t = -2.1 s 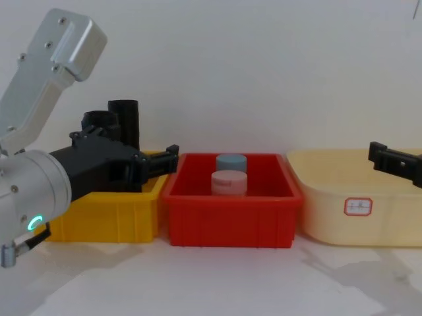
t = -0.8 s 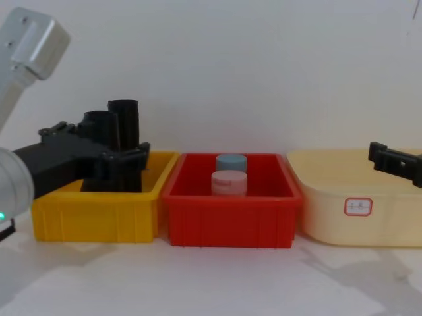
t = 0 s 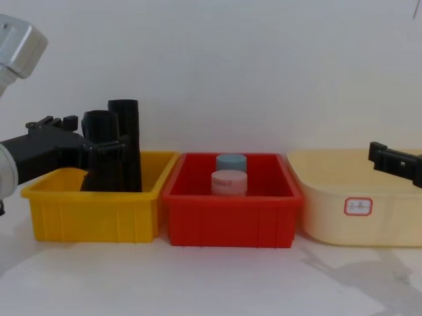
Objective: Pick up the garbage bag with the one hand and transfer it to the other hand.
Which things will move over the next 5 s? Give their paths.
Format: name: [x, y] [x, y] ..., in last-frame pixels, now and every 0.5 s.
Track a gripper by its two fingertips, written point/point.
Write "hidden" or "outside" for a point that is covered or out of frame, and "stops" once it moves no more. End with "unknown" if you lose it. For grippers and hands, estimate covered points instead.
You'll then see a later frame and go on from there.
black garbage bag roll: [102, 170] [102, 170] [102, 170] [102, 170] [105, 164] [110, 151] [116, 137] [159, 108] [224, 83] [281, 82] [307, 82]
robot's left gripper: [78, 119]/[126, 140] [73, 118]/[120, 135] [71, 122]/[117, 137] [75, 124]/[120, 138] [82, 124]/[126, 137] [98, 124]/[126, 132] [110, 98]/[132, 105] [152, 53]/[172, 61] [219, 24]/[240, 32] [283, 26]/[306, 32] [308, 25]/[331, 30]
robot's right gripper: [370, 151]/outside [370, 151]/outside [370, 151]/outside [370, 151]/outside [370, 151]/outside [370, 151]/outside [370, 151]/outside [370, 151]/outside [370, 151]/outside [370, 151]/outside [367, 143]/outside

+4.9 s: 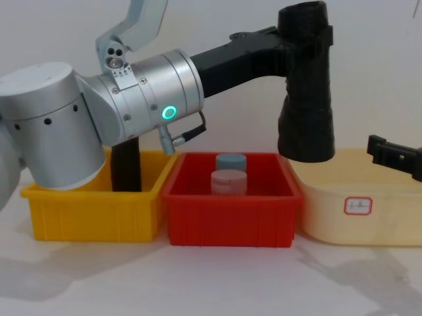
black garbage bag roll: [305, 82] [315, 82] [317, 82] [318, 82] [318, 82] [318, 82] [319, 89] [341, 96] [382, 98] [412, 144] [419, 172]
robot's left gripper: [305, 25]/[329, 30] [314, 25]/[337, 29] [316, 25]/[340, 29] [317, 24]/[341, 29] [317, 24]/[341, 29] [317, 24]/[341, 29] [316, 24]/[342, 29] [306, 23]/[353, 31] [303, 22]/[356, 32] stops
robot's right gripper: [369, 144]/outside [347, 140]/[406, 128] [323, 134]/[380, 122] [305, 132]/[359, 120] [287, 134]/[340, 123] [277, 127]/[323, 118] [286, 126]/[313, 121] [304, 136]/[331, 132] [350, 133]/[376, 129] [396, 122]/outside [408, 105]/outside

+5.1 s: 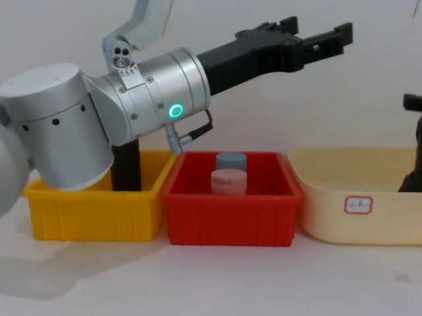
pink-lidded toothpick jar: [229, 199] [229, 199] [229, 199] [229, 199] [229, 199] [229, 199] [229, 199] [229, 199] [232, 195] [251, 170] [290, 116]
robot's left gripper: [296, 19]/[349, 28] [243, 5]/[294, 15] outside/[227, 8] outside/[153, 12] outside/[94, 15] outside/[74, 15] outside/[69, 15] stops
robot's right gripper: [405, 100]/outside [365, 56]/[415, 50] [296, 62]/[342, 54] [238, 117]/[280, 104] [221, 155]/[262, 141] [222, 176]/[263, 162] [213, 187]/[253, 172] [208, 185]/[247, 171] [210, 183]/[239, 173] [221, 161]/[247, 152] [267, 95]/[295, 89]

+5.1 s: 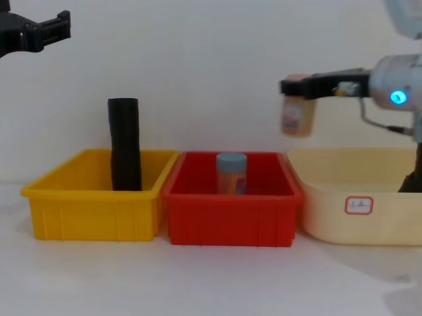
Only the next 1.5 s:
pink-lidded toothpick jar: [298, 105] [324, 137] [350, 170] [366, 189]
robot's right gripper: [280, 88]/[308, 81] [331, 96]/[361, 89] [334, 135]/[376, 124] [344, 112]/[391, 102]

